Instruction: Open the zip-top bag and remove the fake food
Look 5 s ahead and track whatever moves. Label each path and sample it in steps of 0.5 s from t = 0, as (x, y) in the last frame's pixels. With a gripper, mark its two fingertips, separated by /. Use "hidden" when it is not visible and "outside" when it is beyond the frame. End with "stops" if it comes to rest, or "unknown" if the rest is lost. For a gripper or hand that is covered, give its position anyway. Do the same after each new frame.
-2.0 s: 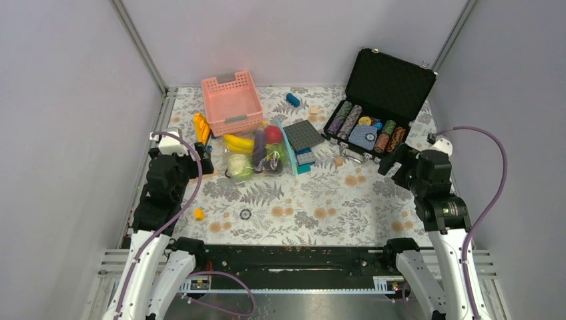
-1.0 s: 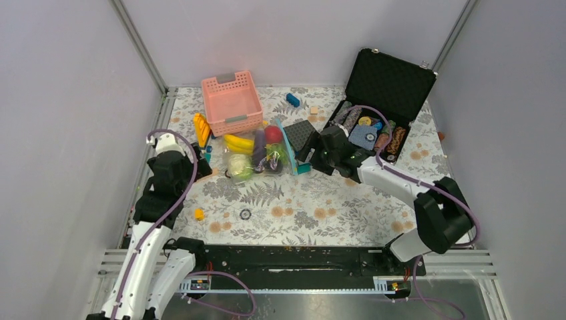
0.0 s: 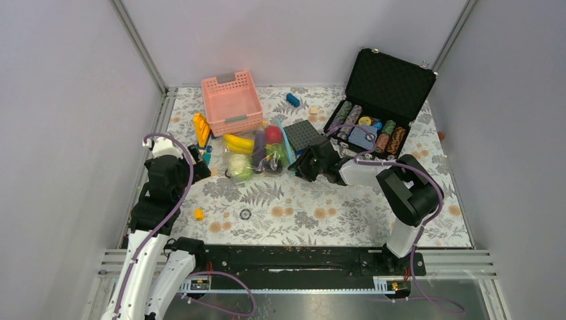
clear zip-top bag: (258, 153) (261, 154) (281, 163) (294, 171) (306, 186) (309, 225) (313, 212) (301, 231) (309, 228) (309, 219) (294, 223)
green grape bunch: (276, 154) (279, 156) (294, 163) (297, 170) (307, 188) (306, 210) (306, 207) (296, 219) (302, 218) (300, 215) (289, 215)
yellow mango: hidden hidden hidden hidden (310, 173) hidden hidden hidden hidden (306, 195) hidden
red tomato: (273, 135) (278, 137) (296, 143) (288, 151) (293, 172) (294, 194) (288, 186) (279, 202) (288, 202) hidden (263, 207)
yellow banana: (240, 144) (244, 145) (265, 158) hidden hidden (326, 237) hidden hidden (331, 233) hidden hidden
purple eggplant: (259, 149) (260, 153) (275, 165) (291, 187) (312, 210) (303, 238) (316, 230) (301, 246) (308, 242) (309, 233) (294, 233)
pale green cabbage: (240, 167) (241, 168) (264, 183) (300, 200) (325, 213) (317, 257) (334, 232) (317, 258) (325, 251) (324, 233) (314, 244)
robot's left gripper: (177, 169)/(204, 160) (178, 169)/(205, 160) (195, 167)/(219, 162) (210, 159)/(232, 157) (238, 161)/(253, 173) (271, 158)/(277, 184) (293, 172)/(295, 200) (302, 183)/(299, 211) (309, 192)/(305, 217) (308, 204)/(308, 204) (300, 199)/(300, 199)
robot's right gripper: (289, 168)/(295, 173) (294, 168)/(294, 168) (306, 175)/(306, 175) (307, 174)/(307, 174) (316, 204)/(316, 204) (319, 199)/(319, 199) (316, 207)/(316, 207) (311, 210)/(311, 210) (312, 208)/(312, 208) (315, 204)/(315, 201) (322, 210)/(330, 186)

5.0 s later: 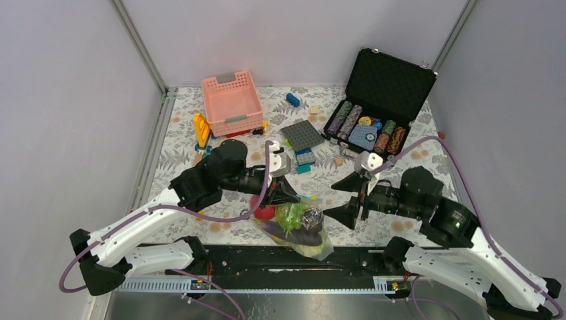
clear zip-top bag: (294, 225) (293, 211) (289, 209) (291, 216) (295, 220) (295, 220) (299, 215) (303, 208) (305, 205) (303, 206) (306, 202)
green grape bunch: (289, 216) (292, 209) (290, 209) (288, 212) (290, 219) (290, 218) (296, 214) (305, 208) (310, 205) (310, 204) (317, 203)
red tomato: (263, 208) (265, 202) (262, 203) (260, 208) (265, 213) (265, 213) (270, 210) (276, 205) (280, 202) (281, 202) (289, 197)
purple eggplant: (294, 234) (298, 222) (294, 221) (296, 227) (300, 230) (301, 231) (304, 227) (308, 221) stops
pale green cabbage: (314, 246) (317, 225) hidden (316, 233) (325, 229) (325, 229) hidden hidden hidden hidden hidden
robot's left gripper: (301, 199)/(301, 200) (300, 197)/(300, 197) (297, 195)/(297, 196) (297, 195)/(297, 195) (298, 183)/(300, 202) (303, 192)/(304, 199) (303, 197)/(303, 198) (286, 193)/(286, 194) (268, 191)/(269, 192) (259, 193)/(260, 194) (274, 187)/(275, 188)
robot's right gripper: (322, 210)/(330, 186) (307, 195)/(313, 178) (309, 200)/(313, 183) (305, 193)/(305, 193) (299, 204)/(299, 204) (300, 204)/(300, 204) (307, 201)/(307, 201) (331, 190)/(331, 190) (340, 190)/(340, 190) (341, 193)/(341, 192) (331, 201)/(342, 184)

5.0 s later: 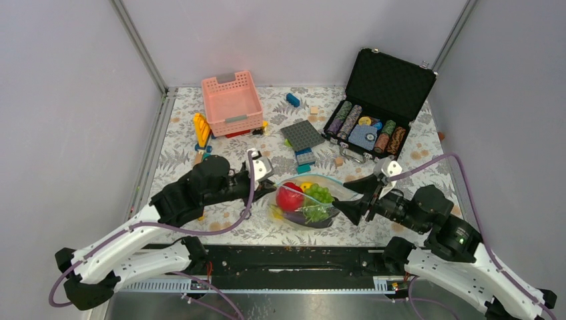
clear zip-top bag: (306, 202) (305, 202) (306, 202) (310, 202) (318, 200) (318, 200) (314, 192) stops
green grape bunch: (317, 202) (319, 204) (319, 205) (317, 206) (320, 211) (311, 210) (296, 197) (297, 199) (298, 203) stops
yellow mango: (309, 189) (311, 190) (312, 191) (314, 192) (329, 188) (332, 191) (323, 192) (323, 194) (324, 195) (324, 196) (320, 197)
red tomato: (289, 197) (294, 198) (294, 197) (292, 196) (305, 194) (301, 194) (294, 181) (296, 183) stops
yellow banana: (279, 213) (279, 212) (279, 212) hidden hidden hidden hidden hidden hidden hidden (320, 174)
purple eggplant: (309, 219) (309, 220) (312, 219) (320, 217) (329, 209) (329, 210) (318, 208) stops
robot's left gripper: (276, 186)/(276, 187) (282, 185)/(282, 186) (282, 186)/(282, 187) (279, 186)/(279, 187) (284, 144)/(296, 155) (270, 161)/(285, 166) (269, 195)/(279, 194) (283, 197)/(293, 195) (287, 203)/(303, 197) (295, 203)/(299, 202) (292, 192)/(296, 192)
robot's right gripper: (332, 201)/(342, 183) (330, 195)/(343, 175) (322, 194)/(331, 171) (323, 179)/(323, 179) (334, 175)/(334, 175) (319, 172)/(319, 172) (303, 171)/(303, 171) (305, 175)/(305, 175) (305, 176)/(305, 176) (307, 176)/(307, 176) (315, 176)/(315, 176)

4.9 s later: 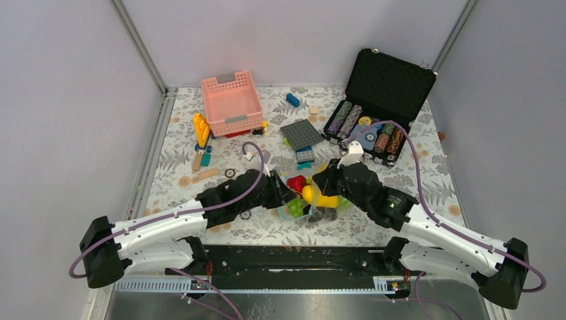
clear zip-top bag: (317, 194) (317, 193) (318, 193) (319, 193) (321, 193) (322, 194) (325, 194) (328, 194) stops
green grape bunch: (296, 206) (285, 181) (266, 149) (260, 130) (254, 117) (249, 104) hidden hidden (234, 99) stops
yellow mango: (320, 197) (320, 198) (322, 198) (324, 199) (326, 199) (328, 200) (333, 200) (339, 200) stops
red tomato: (297, 185) (300, 187) (301, 188) (303, 189) (305, 189) (308, 189) (312, 190) (316, 191) stops
yellow banana: (320, 174) (321, 174) (324, 173) (326, 174) (330, 174) (333, 174) (335, 174) stops
purple eggplant: (318, 211) (318, 210) (319, 210) (321, 211) (323, 211) (325, 211) (330, 211) (334, 211) stops
robot's left gripper: (292, 196)/(296, 195) (289, 179)/(293, 179) (262, 134)/(266, 133) (246, 98)/(249, 96) (242, 87)/(245, 84) (242, 98)/(247, 94) (235, 108)/(246, 99) (245, 112)/(258, 105) (275, 179)/(283, 178) (302, 195)/(309, 194) (318, 196)/(327, 195)
robot's right gripper: (314, 176)/(314, 176) (316, 178)/(316, 178) (319, 177)/(319, 177) (324, 178)/(324, 178) (328, 179)/(328, 179) (330, 180)/(330, 180) (332, 181)/(332, 181) (337, 179)/(337, 179) (330, 178)/(330, 178) (326, 180)/(326, 180) (324, 183)/(324, 183)

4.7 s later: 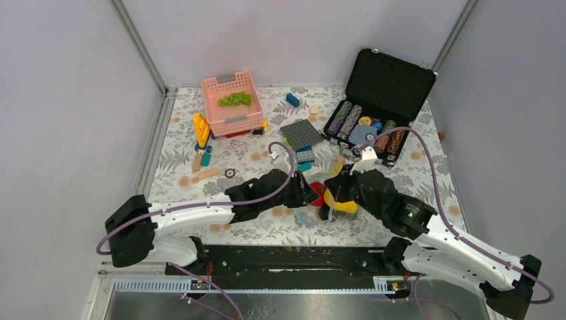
clear zip-top bag: (329, 194) (330, 195) (330, 196) (331, 197) (336, 199) stops
yellow mango: (341, 201) (341, 201) (341, 202) (340, 202) (327, 201) (293, 194) (255, 130) (242, 97) (240, 99) (239, 107) (236, 106)
red tomato: (317, 194) (319, 195) (320, 197) (321, 199) (323, 202) stops
purple eggplant: (336, 213) (336, 214) (337, 214) (338, 215) (343, 217) stops
robot's left gripper: (312, 196)/(319, 195) (319, 196)/(331, 194) (323, 199)/(335, 197) (328, 198)/(336, 196) (316, 197)/(324, 197) (280, 192)/(289, 192) (243, 136)/(251, 131) (227, 90)/(234, 84) (230, 98)/(237, 92) (230, 110)/(240, 102) (228, 111)/(240, 102)
robot's right gripper: (326, 181)/(326, 181) (324, 184)/(324, 184) (322, 188)/(322, 188) (324, 187)/(324, 187) (339, 185)/(339, 185) (343, 185)/(343, 185) stops

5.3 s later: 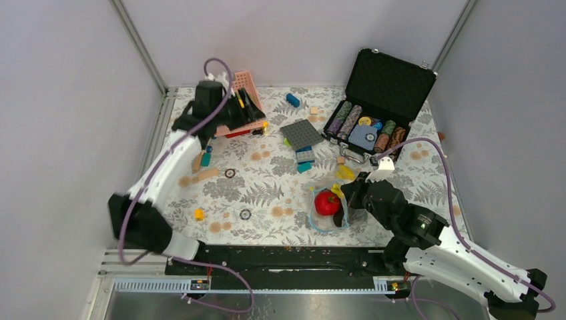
clear zip-top bag: (340, 200) (340, 200) (342, 199) (345, 199) (345, 199) (347, 198) (348, 198) (352, 196) (352, 196) (350, 195) (348, 194)
yellow banana: (344, 179) (344, 179) (346, 178) (349, 178) (349, 178) (352, 176) (353, 176) (355, 178) (356, 179) (352, 178) (348, 178)
pale green cabbage: hidden hidden hidden hidden hidden hidden hidden hidden (377, 196) (372, 197) (365, 198)
robot's left gripper: (250, 120)/(263, 115) (289, 199)/(298, 198) (321, 206)/(330, 205) (327, 209)/(338, 207) (320, 209)/(336, 205) (312, 209)/(331, 204) (320, 203)/(334, 198) (321, 204)/(333, 199) (321, 204)/(332, 200) (320, 204)/(333, 200) (316, 204)/(331, 199)
robot's right gripper: (342, 186)/(342, 186) (342, 187)/(342, 187) (343, 187)/(343, 187) (345, 189)/(345, 189) (341, 192)/(341, 192) (333, 197)/(333, 197) (329, 197)/(330, 197) (347, 184)/(364, 187) (376, 173)/(394, 183) (370, 181)/(381, 187) (367, 184)/(367, 184)

